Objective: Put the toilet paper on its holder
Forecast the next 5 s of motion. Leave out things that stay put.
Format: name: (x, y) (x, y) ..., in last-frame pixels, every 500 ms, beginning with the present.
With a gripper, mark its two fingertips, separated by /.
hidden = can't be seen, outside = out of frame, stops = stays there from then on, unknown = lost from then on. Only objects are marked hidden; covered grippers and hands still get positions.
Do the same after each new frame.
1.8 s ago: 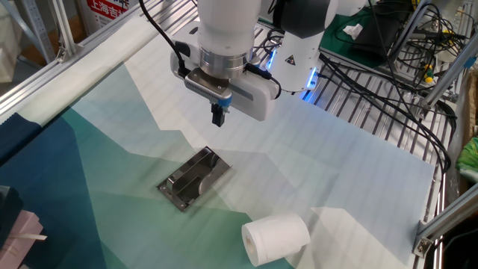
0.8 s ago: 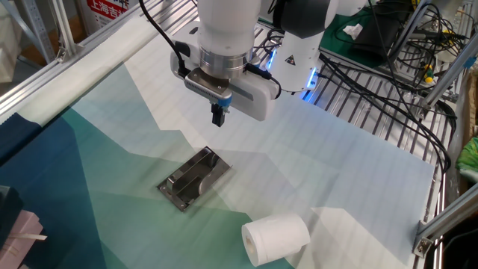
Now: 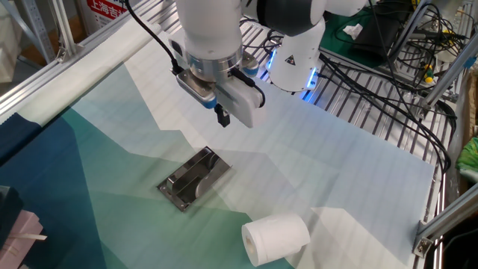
gripper: (223, 124)/(223, 124) (230, 129)/(230, 129) (236, 136)/(236, 136) (236, 140)/(236, 140) (237, 139)/(237, 139) (237, 139)/(237, 139) (242, 146)/(242, 146) (250, 157)/(250, 157) (261, 176)/(261, 176) (273, 194)/(273, 194) (278, 201)/(278, 201)

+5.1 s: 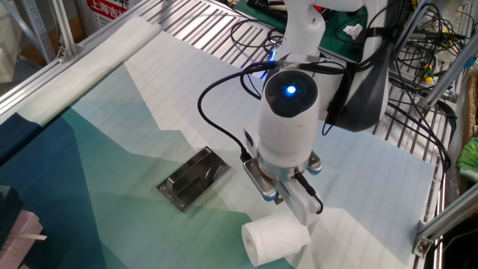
gripper: (277, 201)/(277, 201) (277, 203)/(277, 203) (277, 203)/(277, 203) (277, 202)/(277, 202) (278, 203)/(278, 203) (281, 209)/(281, 209) (284, 221)/(284, 221) (284, 227)/(284, 227) stops

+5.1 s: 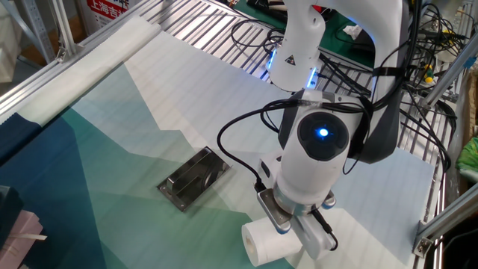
gripper: (283, 229)/(283, 229) (282, 231)/(282, 231) (282, 231)/(282, 231) (282, 231)/(282, 231) (282, 231)/(282, 231) (273, 220)/(292, 254) (272, 225)/(291, 259) (269, 220)/(289, 253) (268, 216)/(287, 249) (267, 220)/(286, 253) (267, 225)/(285, 258)

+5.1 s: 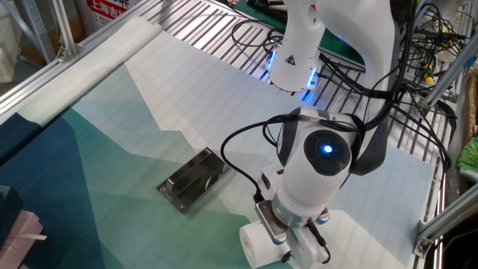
white toilet paper roll: (273, 242) (272, 243) (272, 243) (273, 244) (272, 243) (271, 233) (268, 216) (266, 203) (266, 201) stops
gripper: (265, 225)/(284, 258) (263, 226)/(282, 258) (263, 225)/(282, 258) (263, 225)/(282, 258) (265, 229)/(280, 254) (265, 222)/(279, 244) (261, 201)/(276, 222) (259, 188)/(274, 208) stops

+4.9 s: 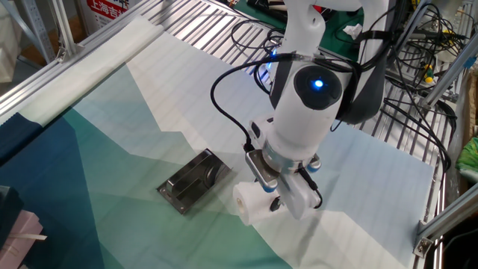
white toilet paper roll: (265, 200) (268, 194) (269, 180) (265, 172) (254, 159) (250, 156) (246, 153) (244, 152) (242, 152) (239, 150) (235, 147)
gripper: (259, 186)/(273, 207) (261, 182)/(275, 202) (265, 168)/(279, 187) (257, 156)/(271, 173) (251, 147)/(265, 164) (246, 144)/(261, 159) (240, 142)/(255, 157) (238, 141)/(254, 156) (238, 141)/(254, 156) (231, 136)/(247, 150) (231, 136)/(247, 150)

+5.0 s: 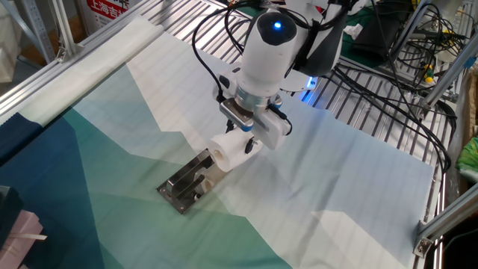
white toilet paper roll: (235, 147) (235, 148) (234, 148) (235, 147) (236, 145) (234, 144) (231, 144) (228, 143) (223, 146) (217, 152) (210, 158)
gripper: (231, 136)/(247, 150) (230, 137)/(246, 151) (229, 137)/(245, 151) (230, 137)/(245, 152) (232, 135)/(244, 151) (230, 130)/(243, 146) (225, 130)/(238, 145) (223, 131)/(237, 146) (217, 135)/(231, 150) (211, 139)/(226, 153) (204, 143)/(220, 158)

